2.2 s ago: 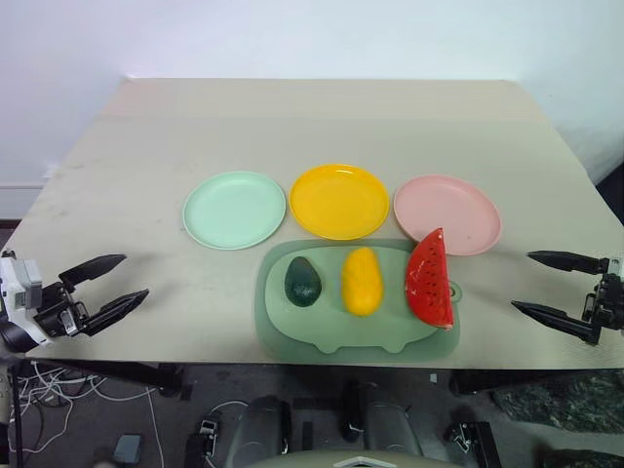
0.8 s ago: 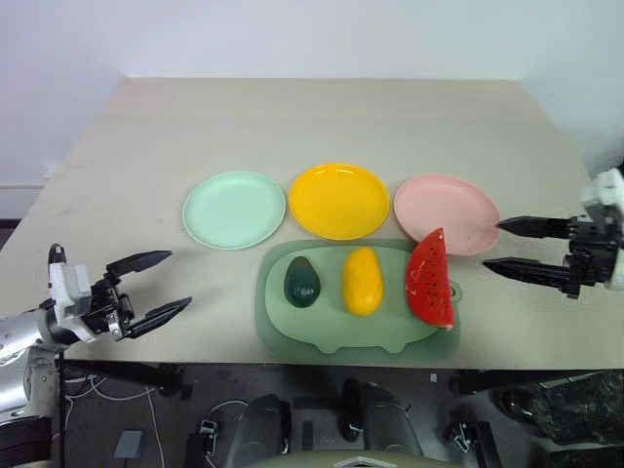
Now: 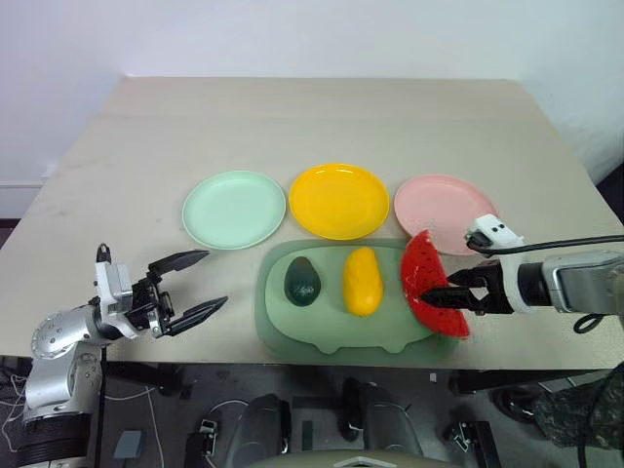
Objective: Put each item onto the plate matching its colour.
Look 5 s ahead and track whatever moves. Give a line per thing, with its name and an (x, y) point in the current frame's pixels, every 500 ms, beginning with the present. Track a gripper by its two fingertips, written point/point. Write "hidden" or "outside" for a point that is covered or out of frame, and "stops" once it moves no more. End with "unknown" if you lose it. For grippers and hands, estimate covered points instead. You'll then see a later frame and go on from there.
red watermelon slice: (430, 287) (430, 283) (431, 238) (434, 205) (437, 202) stops
yellow mango: (362, 282) (362, 282) (362, 282) (359, 282) (357, 282) (357, 282) (356, 281) (356, 282) (344, 236) (334, 205) (328, 199)
left gripper: (210, 253)/(228, 297) (209, 251)/(229, 295) (207, 248)/(229, 291) (207, 247)/(229, 290) (208, 248)/(230, 290) (208, 247)/(230, 289) (208, 247)/(230, 289) (210, 250)/(231, 292) (210, 260)/(228, 304) stops
right gripper: (439, 279)/(420, 296) (430, 275)/(410, 293) (426, 234)/(408, 248) (428, 205)/(413, 217) (426, 206)/(408, 225) (419, 212)/(396, 241) (377, 249)/(356, 271) (356, 274)/(335, 291) (345, 230)/(325, 246) (336, 201)/(317, 216) (331, 194)/(313, 211)

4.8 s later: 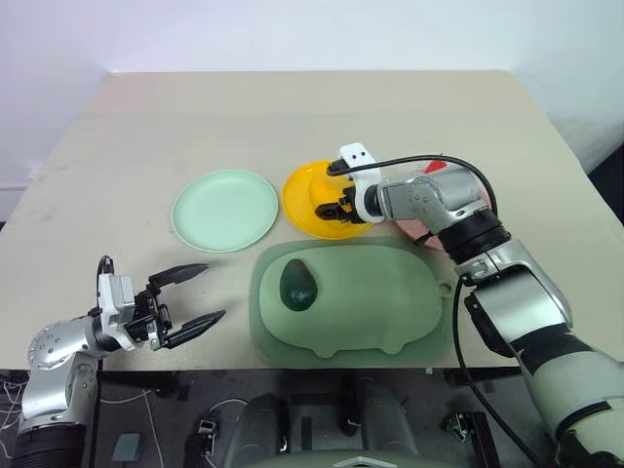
dark green avocado: (298, 285) (298, 285) (298, 285) (298, 285) (298, 285) (303, 283) (300, 268) (301, 256) (302, 244) stops
left gripper: (210, 265)/(225, 311) (210, 259)/(227, 304) (217, 252)/(233, 296) (233, 252)/(248, 299) (262, 240)/(282, 286) (282, 251)/(315, 281) (286, 254)/(317, 281) (284, 245)/(316, 274) (283, 236)/(316, 267) (290, 212)/(318, 248) (287, 195)/(300, 234)
right gripper: (331, 196)/(315, 212) (330, 190)/(309, 210) (359, 170)/(331, 190) (447, 207)/(425, 241) (475, 249)/(456, 290) (451, 254)/(432, 291) (435, 253)/(415, 288) (430, 250)/(410, 284) (426, 248)/(404, 281) (420, 246)/(398, 279) (417, 244)/(393, 276)

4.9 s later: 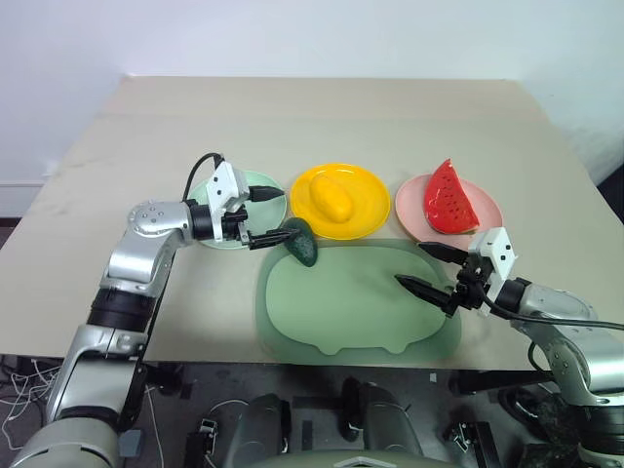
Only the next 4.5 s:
dark green avocado: (299, 242) (298, 242) (299, 245) (300, 248) (302, 249) (303, 252) (303, 254) (286, 207) (239, 203) (225, 209)
left gripper: (285, 192)/(300, 231) (296, 209)/(297, 248) (299, 216)/(298, 255) (299, 222)/(294, 263) (299, 227)/(293, 268) (304, 233)/(300, 270) (309, 239)/(307, 272) (287, 191)/(291, 225) (234, 188)/(252, 216) (223, 187)/(241, 220)
right gripper: (417, 244)/(394, 276) (416, 244)/(392, 274) (418, 252)/(398, 288) (419, 255)/(400, 292) (417, 254)/(397, 291) (416, 253)/(396, 289) (414, 253)/(394, 288) stops

